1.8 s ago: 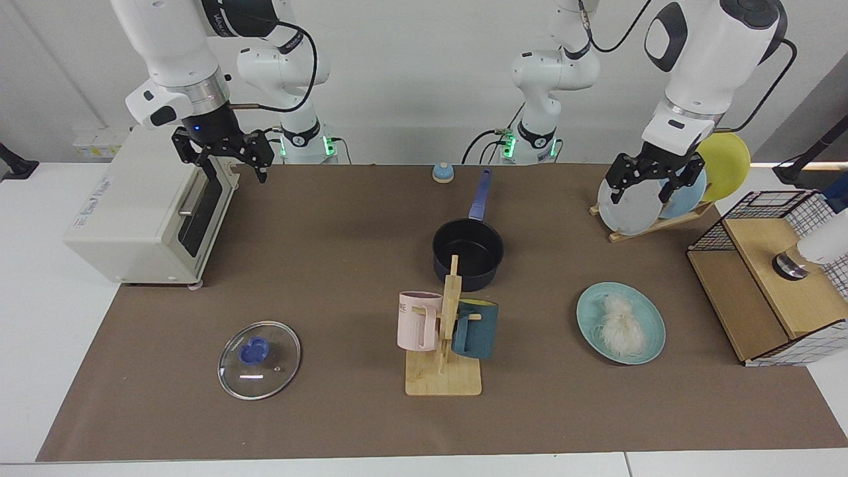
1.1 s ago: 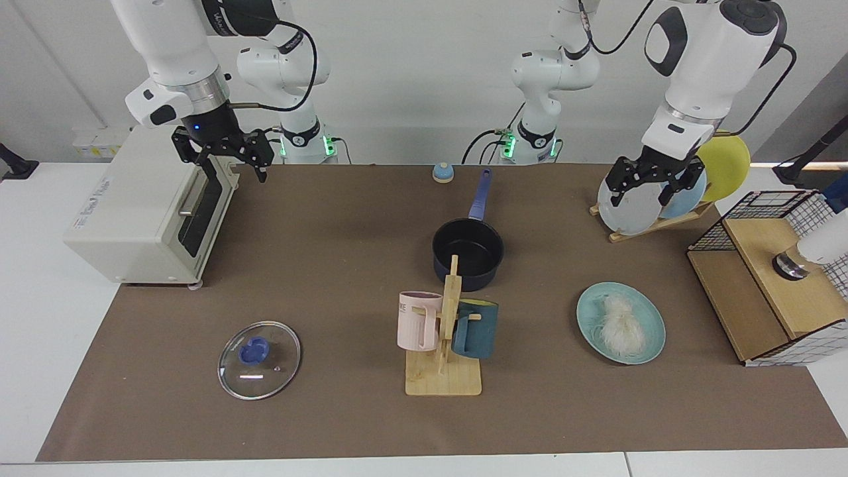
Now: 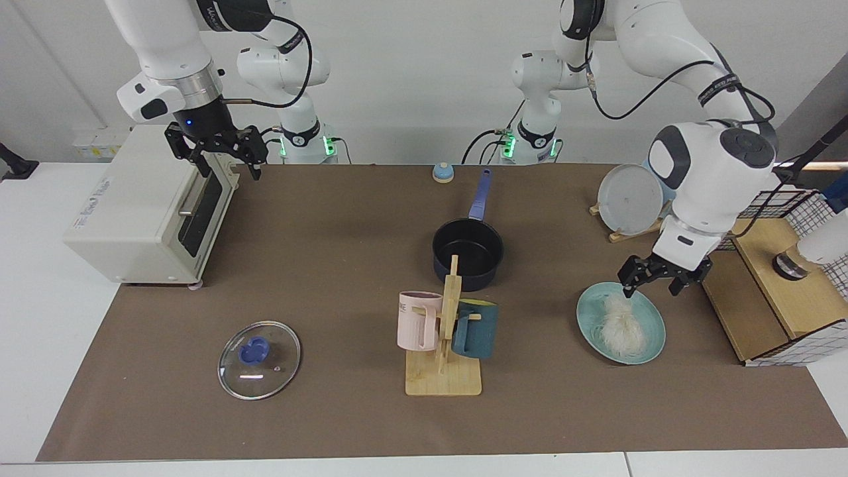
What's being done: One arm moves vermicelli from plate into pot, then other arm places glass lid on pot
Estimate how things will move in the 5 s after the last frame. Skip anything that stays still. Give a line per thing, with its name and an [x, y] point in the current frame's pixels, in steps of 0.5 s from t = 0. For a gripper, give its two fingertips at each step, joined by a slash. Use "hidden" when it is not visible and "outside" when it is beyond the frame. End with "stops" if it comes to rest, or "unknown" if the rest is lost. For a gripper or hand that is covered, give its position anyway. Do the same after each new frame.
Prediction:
white vermicelli bundle: [621, 326] [621, 326] [621, 326] [627, 329] [626, 321] [574, 283] [504, 265] [471, 258] stops
glass lid with blue knob: [260, 359] [260, 359] [260, 359] [260, 359] [260, 359] [260, 359] [260, 359] [260, 359] [256, 362] [263, 344] [305, 289]
robot's left gripper: [627, 296]/[669, 294] [605, 330]/[642, 328] [604, 328]/[639, 326] [610, 330]/[627, 330] [611, 303]/[628, 302] [520, 264]/[537, 262] [457, 252]/[473, 251] [461, 254]/[476, 252] [480, 249]/[517, 247] [553, 249]/[596, 249] [589, 226]/[633, 223]
robot's right gripper: [209, 174]/[255, 177] [198, 197]/[246, 201] [204, 288]/[251, 292] [221, 340]/[264, 344] [231, 346]/[271, 349] [228, 350]/[269, 353] [230, 349]/[270, 352] [231, 348]/[270, 351] [237, 354]/[266, 353] [240, 340]/[270, 337] [325, 239]/[356, 239]

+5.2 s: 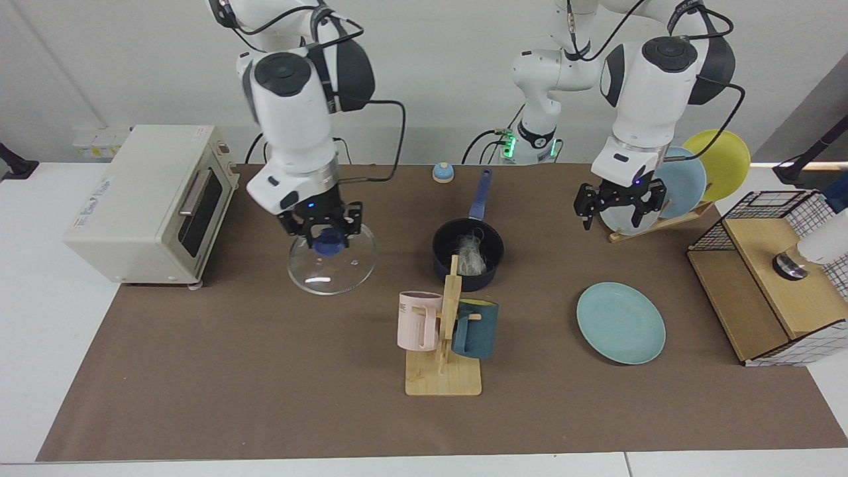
glass lid with blue knob: [333, 257] [442, 224] [466, 240] stops
robot's left gripper: [593, 222]/[637, 219] [645, 198]/[690, 196] [639, 195]/[683, 195] [634, 194]/[679, 196] [627, 194]/[671, 195] stops
robot's right gripper: [389, 211]/[418, 214] [455, 218]/[482, 222] [454, 239]/[480, 242] [454, 238]/[480, 242] [455, 233]/[480, 237] [455, 231]/[480, 235] [454, 231]/[479, 235] [454, 231]/[479, 235] [457, 232]/[482, 235] [453, 231]/[484, 236] [446, 220]/[484, 225]

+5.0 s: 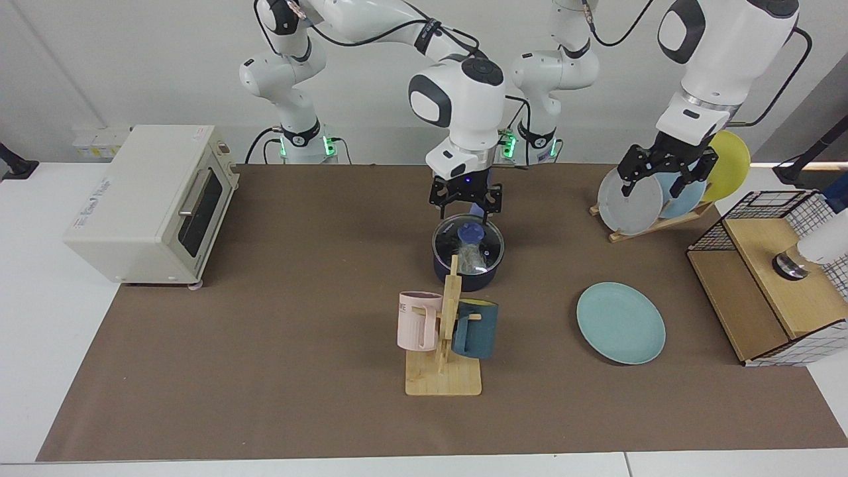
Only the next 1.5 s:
robot's right gripper: [445, 218]/[483, 224] [363, 192]/[407, 195] [281, 185]/[327, 188] [250, 189]/[294, 193]

